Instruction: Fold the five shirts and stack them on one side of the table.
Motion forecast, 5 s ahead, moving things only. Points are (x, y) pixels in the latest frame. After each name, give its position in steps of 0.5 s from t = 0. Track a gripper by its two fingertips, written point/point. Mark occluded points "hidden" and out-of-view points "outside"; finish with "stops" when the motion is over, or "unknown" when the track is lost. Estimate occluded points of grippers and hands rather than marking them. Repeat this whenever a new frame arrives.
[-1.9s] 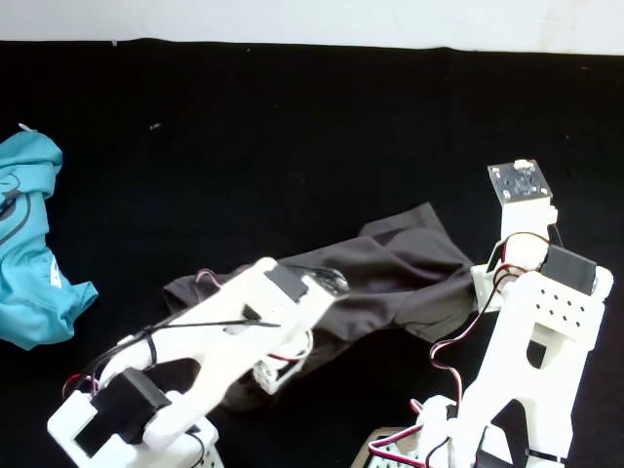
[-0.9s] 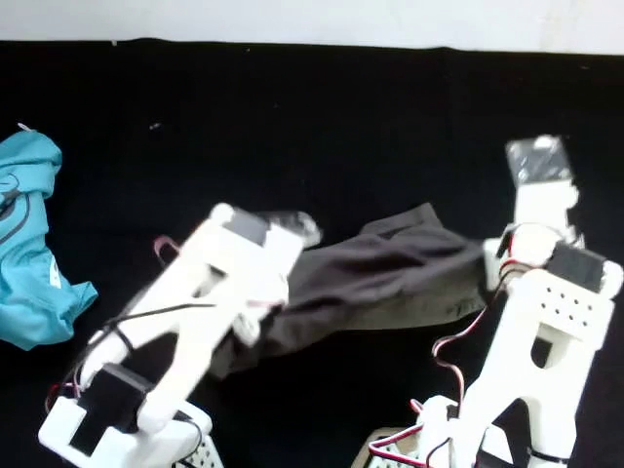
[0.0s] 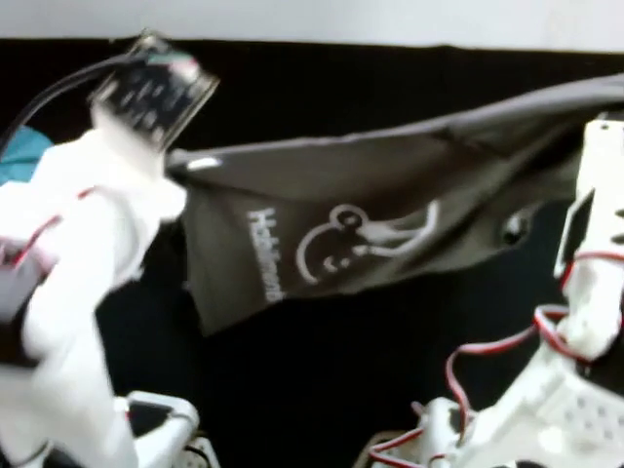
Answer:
dark gray T-shirt: (390, 203) (380, 208) (391, 211) (385, 248) (374, 246) (361, 218) (357, 227) (358, 217) (359, 225) (360, 246) (362, 261)
left gripper: (170, 162)/(175, 160) (97, 146)/(103, 151) (116, 155)/(122, 160) (103, 172)/(110, 177) (133, 153)/(140, 157) (200, 122)/(206, 124) (211, 134)/(217, 136) (213, 127)/(219, 129) (219, 153)/(225, 154) (227, 204)/(232, 205) (226, 259)/(231, 260)
right gripper: outside outside outside outside outside (502, 100)/(508, 100) (456, 120)/(463, 120) (451, 95)/(458, 95) (459, 105)/(465, 106) (471, 152)/(477, 153) (486, 222)/(492, 224)

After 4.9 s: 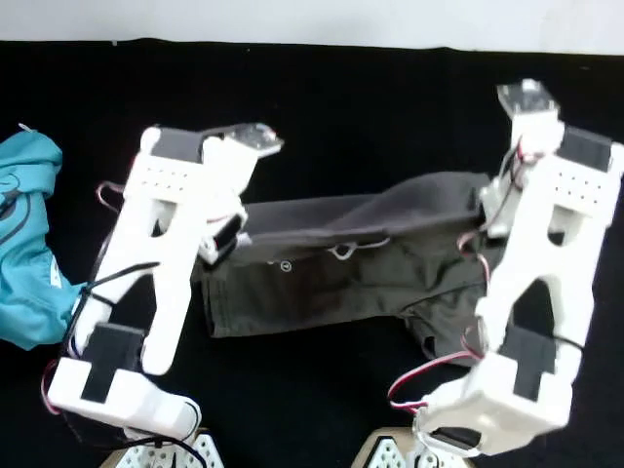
left gripper: (224, 250)/(230, 251) (231, 297)/(237, 298) (230, 319)/(242, 321) (219, 305)/(239, 309) (217, 263)/(236, 267) (219, 238)/(231, 241) (200, 218)/(208, 221) (183, 226)/(194, 228) (194, 271)/(204, 273) (203, 308)/(213, 310) (211, 312)/(217, 314)
right gripper: (486, 210)/(491, 212) (489, 271)/(495, 273) (496, 294)/(506, 297) (500, 299)/(516, 304) (489, 269)/(505, 272) (474, 223)/(487, 225) (489, 210)/(498, 213) (488, 215)/(497, 218) (463, 266)/(474, 267) (441, 311)/(454, 311) (429, 332)/(447, 333)

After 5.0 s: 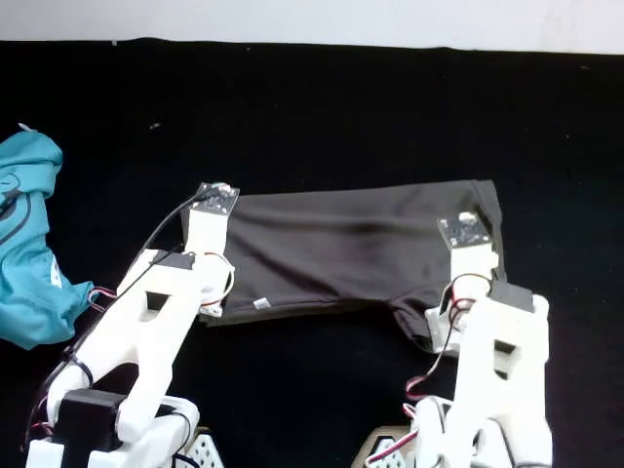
dark gray T-shirt: (354, 256) (354, 256) (355, 257) (356, 258) (356, 260) (357, 260) (357, 254) (357, 244) stops
right gripper: (429, 332)/(447, 333) (424, 336)/(465, 330) (447, 337)/(493, 327) (461, 342)/(506, 332) (477, 344)/(522, 335) (473, 316)/(520, 308) (472, 270)/(516, 262) (481, 223)/(522, 214) (481, 227)/(518, 220) (474, 256)/(506, 246) (459, 295)/(488, 279)

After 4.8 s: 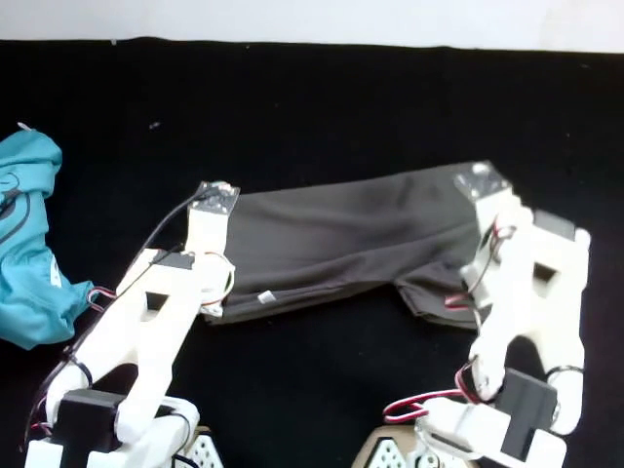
dark gray T-shirt: (358, 244) (357, 243) (357, 243) (357, 243) (355, 241) (353, 240) (344, 232) stops
left gripper: (211, 312)/(217, 314) (211, 312)/(217, 314) (211, 312)/(217, 314) (211, 312)/(217, 314) (211, 312)/(217, 314) (211, 312)/(217, 314) (211, 312)/(217, 314) (211, 312)/(217, 314) (211, 312)/(217, 314) (209, 310)/(216, 313) (200, 302)/(213, 304)
right gripper: (462, 292)/(491, 276) (454, 300)/(483, 282) (445, 308)/(475, 289) (437, 316)/(466, 295) (445, 301)/(464, 287) (454, 287)/(462, 279) (453, 221)/(460, 216) (465, 178)/(483, 172) (474, 188)/(499, 182) (477, 223)/(497, 218) (512, 232)/(530, 230)

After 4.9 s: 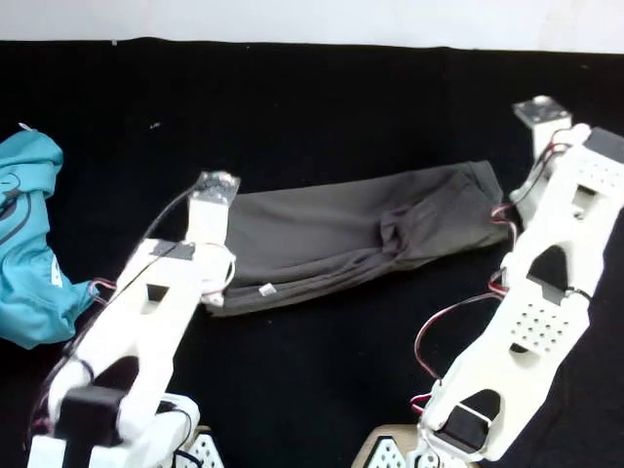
dark gray T-shirt: (342, 233) (343, 235) (345, 236) (323, 242) (285, 251) (278, 253) (280, 250) (283, 248) (286, 248) stops
left gripper: (202, 304)/(213, 307) (191, 293)/(216, 292) (181, 282)/(220, 277) (154, 273)/(187, 267) (118, 264)/(130, 261) (116, 264)/(146, 258) (128, 270)/(170, 265) (138, 274)/(184, 272) (135, 264)/(181, 261) stops
right gripper: (512, 226)/(529, 224) (514, 257)/(533, 255) (517, 289)/(536, 285) (508, 316)/(528, 312) (493, 341)/(514, 336) (449, 267)/(470, 263) (428, 221)/(445, 217) (437, 205)/(449, 203) (457, 182)/(470, 182) (388, 216)/(404, 214) (425, 272)/(436, 273)

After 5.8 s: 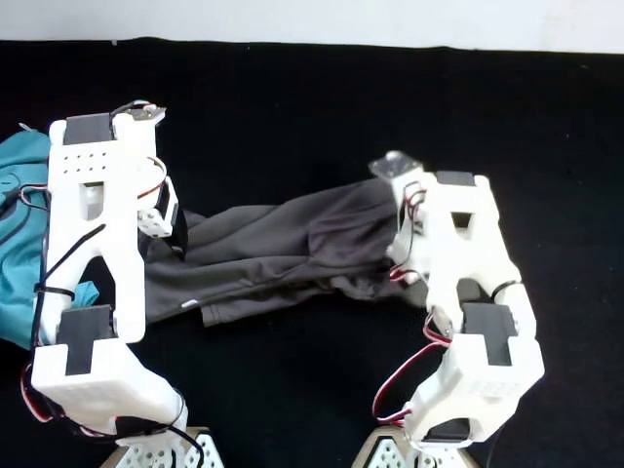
dark gray T-shirt: (294, 254) (298, 255) (302, 256) (302, 256) (302, 256) (302, 256) (304, 256) (311, 255) (318, 254) (323, 254) (324, 254)
left gripper: (135, 264)/(182, 261) (135, 264)/(183, 260) (135, 263)/(183, 260) (138, 265)/(185, 262) (140, 260)/(187, 257) (141, 245)/(187, 242) (148, 249)/(193, 246) (164, 264)/(207, 265) (181, 279)/(221, 283) (180, 298)/(218, 305) (164, 312)/(202, 320)
right gripper: (397, 284)/(410, 282) (391, 264)/(406, 261) (386, 244)/(402, 240) (396, 221)/(411, 217) (414, 202)/(429, 199) (400, 209)/(414, 206) (368, 215)/(379, 211) (396, 204)/(406, 201) (423, 194)/(433, 191) (440, 187)/(449, 184) (440, 187)/(449, 184)

